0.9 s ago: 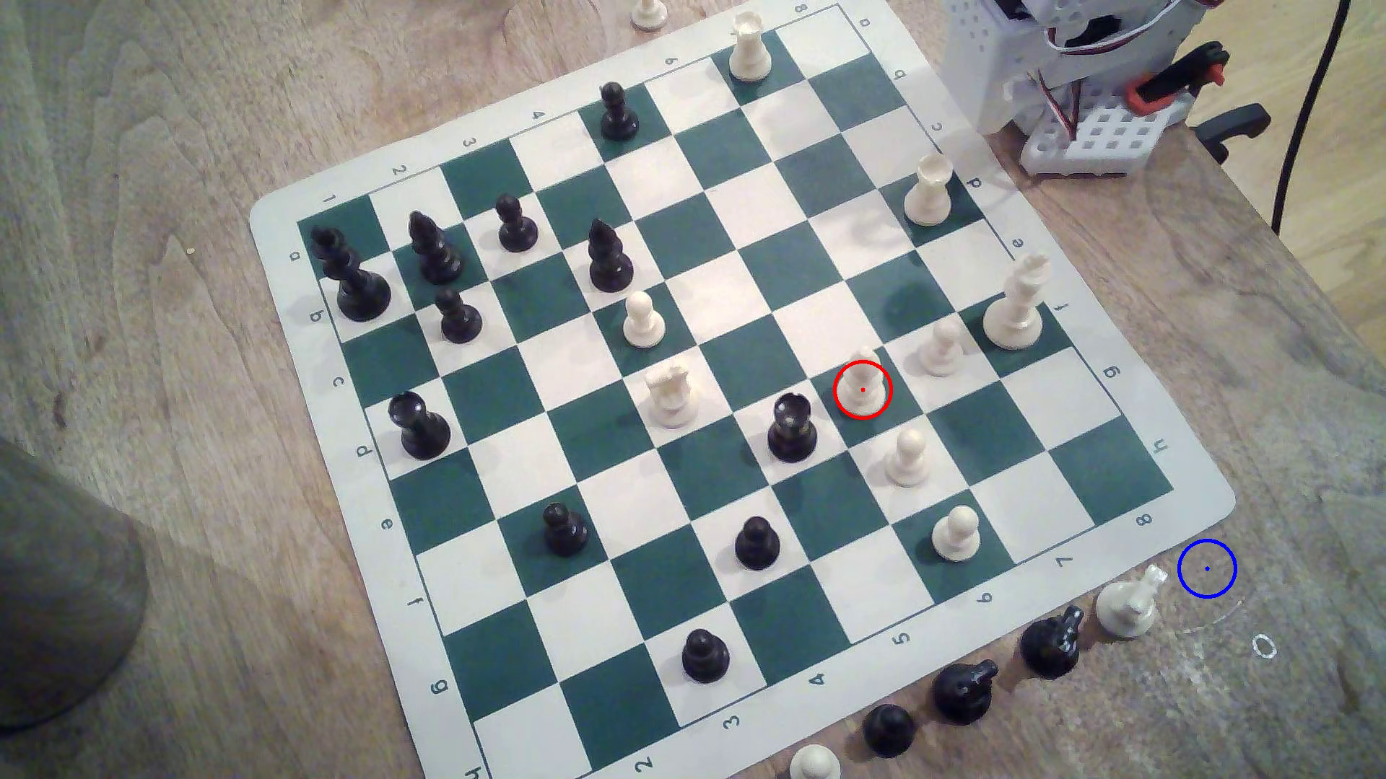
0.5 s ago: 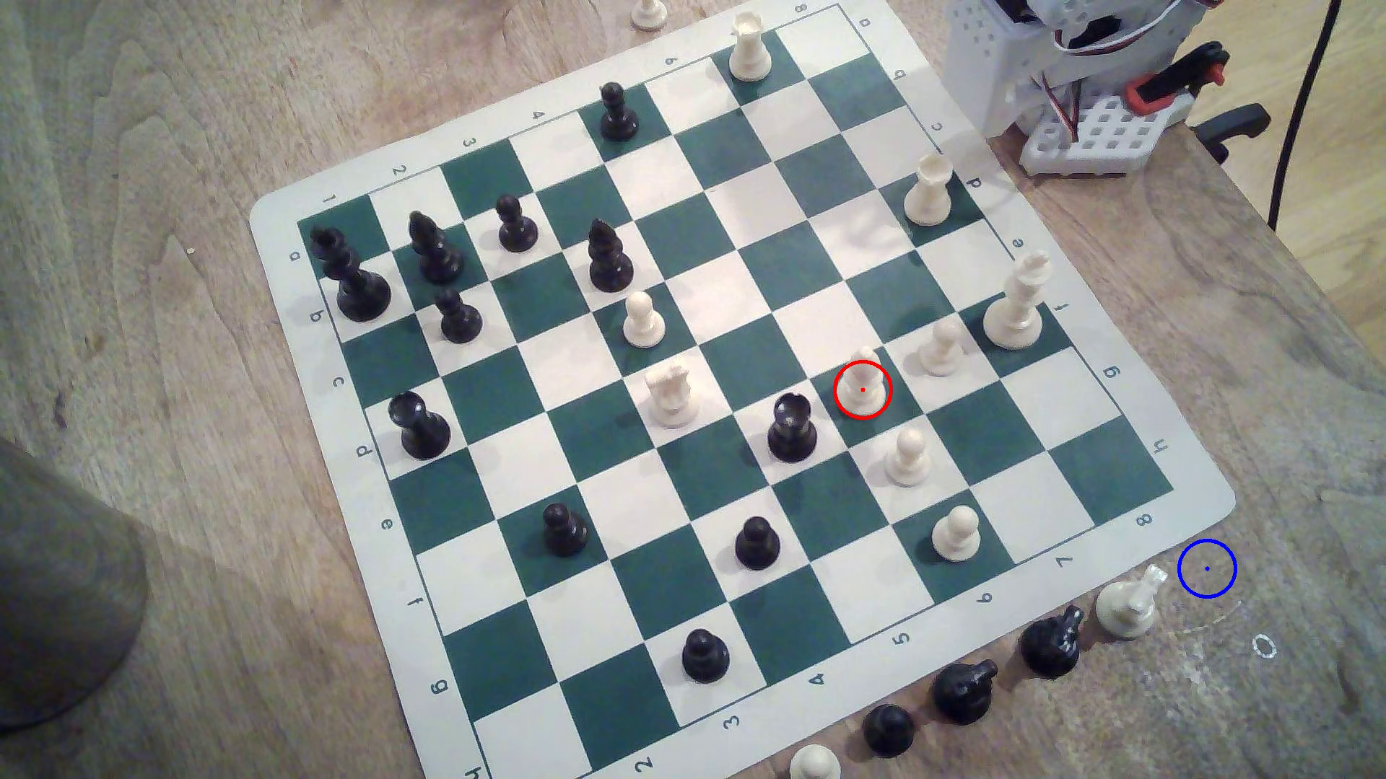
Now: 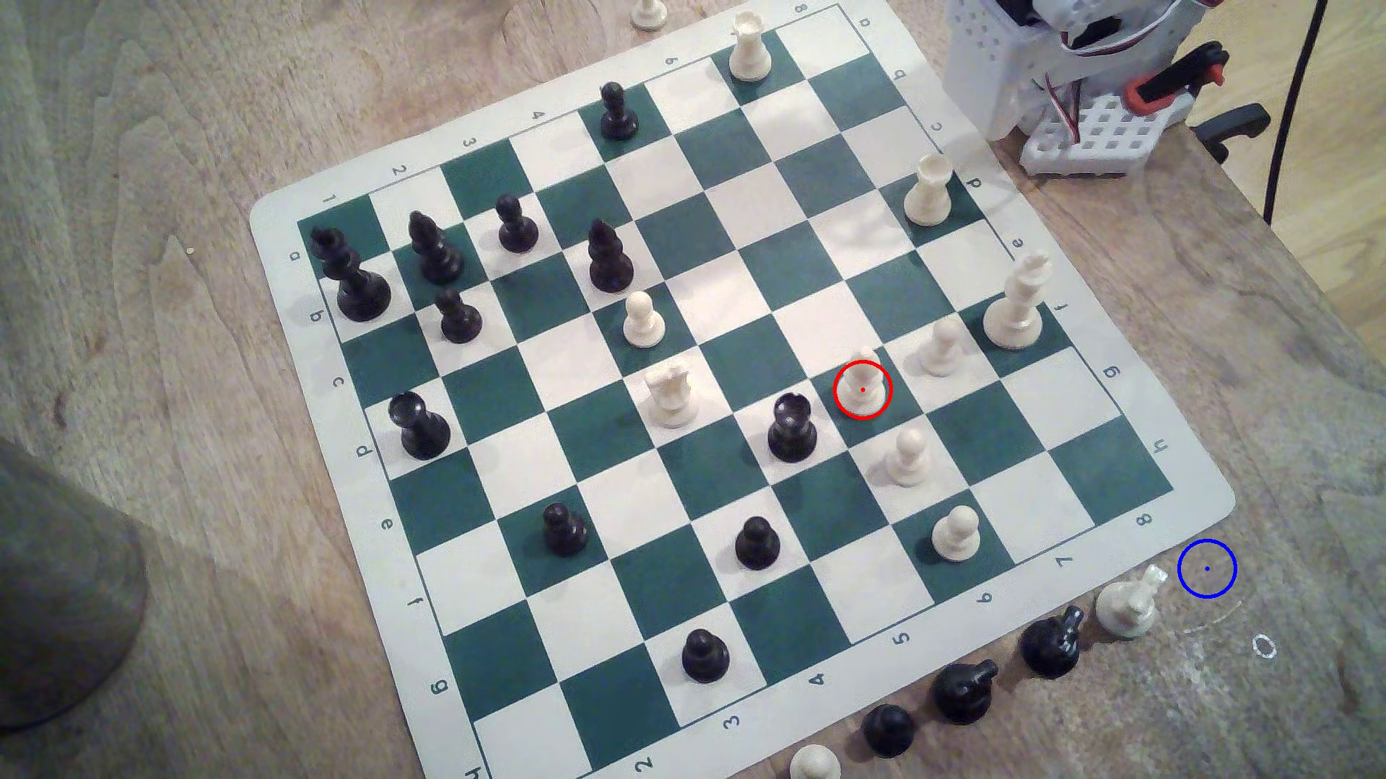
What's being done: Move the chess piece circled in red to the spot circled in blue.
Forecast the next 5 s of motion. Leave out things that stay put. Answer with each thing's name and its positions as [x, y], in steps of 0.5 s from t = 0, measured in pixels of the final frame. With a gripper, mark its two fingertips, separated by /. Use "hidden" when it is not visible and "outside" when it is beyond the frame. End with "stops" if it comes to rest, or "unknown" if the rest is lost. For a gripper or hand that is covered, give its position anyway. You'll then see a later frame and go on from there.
white chess piece: [862, 383] [862, 383] [862, 383] [862, 383] [862, 383] [862, 383] [862, 383] [862, 383] [888, 387] [1017, 406] [1146, 426]
white robot gripper with red tips: outside outside outside [901, 223]/[940, 258] [905, 255]/[952, 299] [912, 307]/[972, 368] [871, 340]/[926, 399] [848, 353]/[894, 410] [870, 368]/[909, 415] [997, 389]/[1045, 424] [1124, 411]/[1181, 432]

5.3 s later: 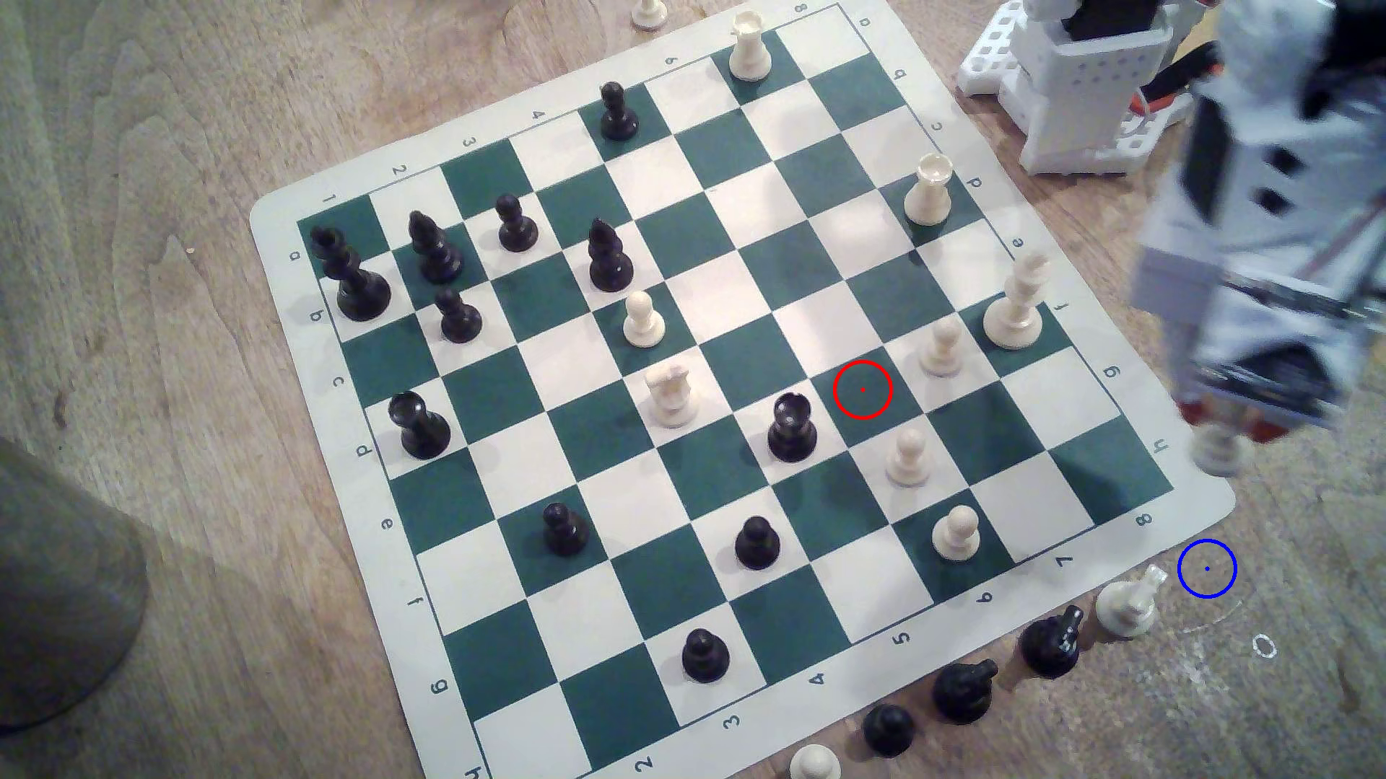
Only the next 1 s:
white chess piece: [1224, 437] [1225, 535] [1214, 558]
white robot gripper with red tips: [1200, 424]/[1263, 437] [1195, 525]/[1261, 538] [1183, 550]/[1250, 561]

